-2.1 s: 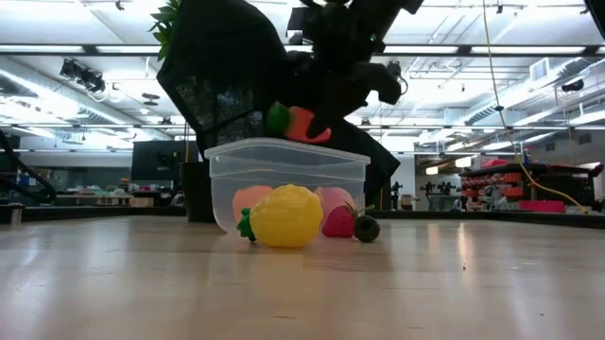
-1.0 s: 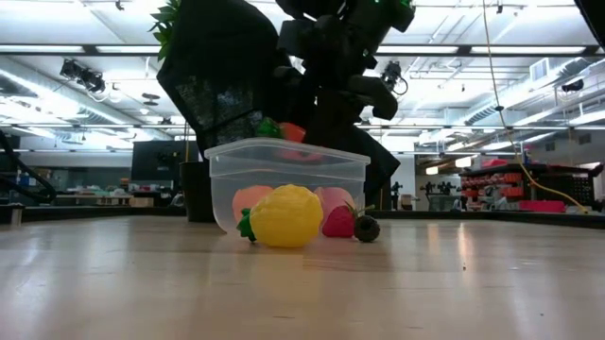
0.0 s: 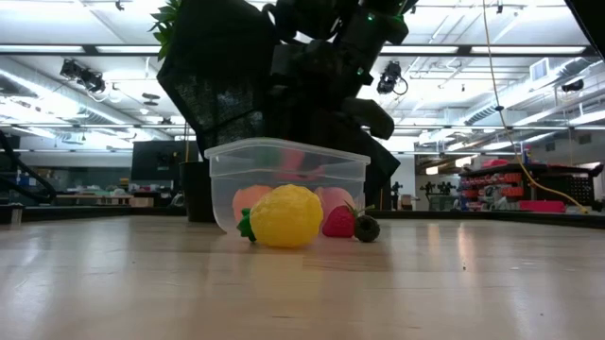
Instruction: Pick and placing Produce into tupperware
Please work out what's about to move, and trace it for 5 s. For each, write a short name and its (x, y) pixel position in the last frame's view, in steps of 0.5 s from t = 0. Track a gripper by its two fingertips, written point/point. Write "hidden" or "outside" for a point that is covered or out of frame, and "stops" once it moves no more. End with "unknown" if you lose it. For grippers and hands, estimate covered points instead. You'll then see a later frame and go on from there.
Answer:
orange toy fruit: (255, 207) (245, 208) stops
robot's left gripper: outside outside outside outside outside outside (319, 57)/(277, 43) (333, 125)/(299, 118) (334, 146)/(284, 141) (330, 199)/(273, 210) (319, 209)/(258, 219)
robot's right gripper: (298, 173)/(282, 164) (300, 174)/(282, 163) (306, 88)/(295, 85) (489, 89)/(461, 104) (434, 93)/(438, 116) (589, 132)/(569, 150) outside outside outside outside outside

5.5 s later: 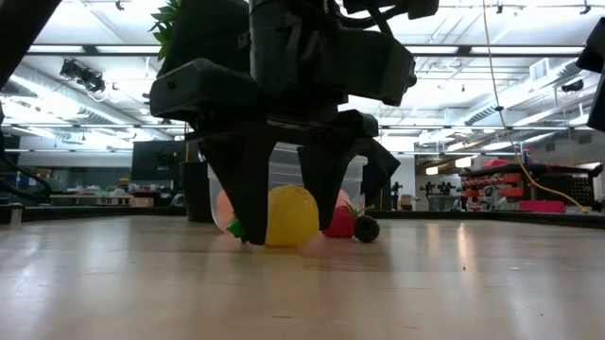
yellow toy pineapple: (277, 216) (276, 216) (275, 214) (317, 159) (372, 82) (343, 87) (314, 92) (304, 100) (292, 98) (273, 102) (265, 114)
robot's left gripper: (316, 225)/(254, 239) (310, 227)/(268, 236) (313, 228)/(268, 239) (349, 187)/(311, 193) (451, 21)/(438, 5) (386, 56)/(386, 48) (328, 104)/(343, 95) (307, 115)/(326, 107) (297, 114)/(318, 107) (283, 117)/(301, 112) (280, 131)/(295, 129)

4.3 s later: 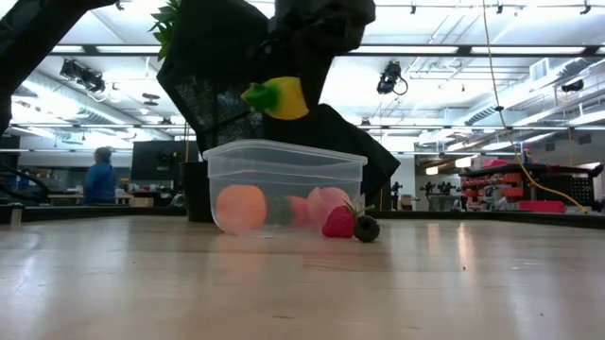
yellow toy pineapple: (278, 98) (266, 107) (264, 126) (263, 128) (274, 158) (292, 207) stops
robot's left gripper: (285, 114)/(305, 109) (280, 124)/(295, 121) (279, 140)/(293, 140) (279, 141)/(293, 142) (278, 141)/(294, 141) (299, 132)/(314, 130) outside outside outside outside outside
robot's right gripper: outside outside outside outside outside outside outside outside outside outside (595, 101)/(594, 117)

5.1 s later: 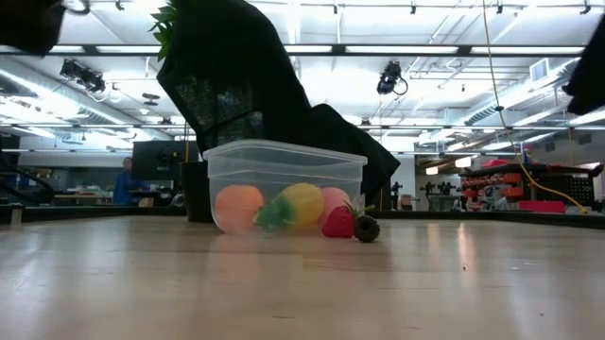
dark blackberry: (367, 229) (367, 229) (367, 229) (367, 229) (367, 229) (367, 229) (369, 230) (368, 230) (367, 230) (359, 221) (332, 176)
robot's right gripper: (577, 102)/(579, 118) (483, 117)/(498, 135) (416, 141)/(424, 157) (385, 170)/(392, 180) (350, 193)/(360, 200) (347, 215)/(361, 216) (354, 223)/(366, 224) (362, 230)/(372, 230) (351, 240)/(364, 241) (353, 242)/(361, 243) (324, 182)/(329, 190)

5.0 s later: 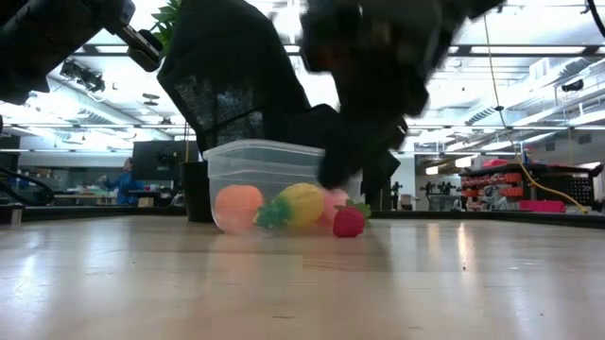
dark blackberry: (332, 176) hidden hidden (247, 213) (246, 218) stops
robot's right gripper: (324, 182)/(329, 190) (259, 106)/(268, 113) (252, 117)/(264, 127) (269, 128)/(283, 139) (343, 82)/(355, 92) (392, 141)/(411, 158) (403, 179)/(419, 199) (377, 185)/(391, 205) (363, 194)/(378, 215) (359, 196)/(373, 217) (354, 197)/(368, 217)

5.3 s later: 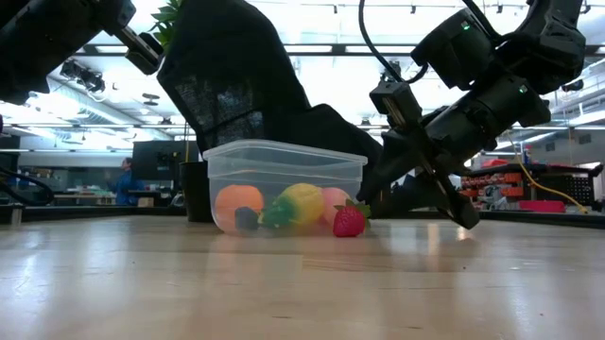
red strawberry: (350, 220) (349, 220) (334, 200) (295, 151) (257, 102) (274, 125) (266, 148) (254, 189) (251, 198) stops
robot's right gripper: (356, 199)/(367, 215) (357, 202)/(364, 212) (361, 207)/(361, 208) (374, 164)/(374, 164) (276, 88)/(276, 88) (290, 106)/(290, 106) (275, 132)/(276, 132) (269, 127)/(283, 143) (298, 60)/(299, 62) (370, 15)/(370, 16) (428, 13)/(428, 13)

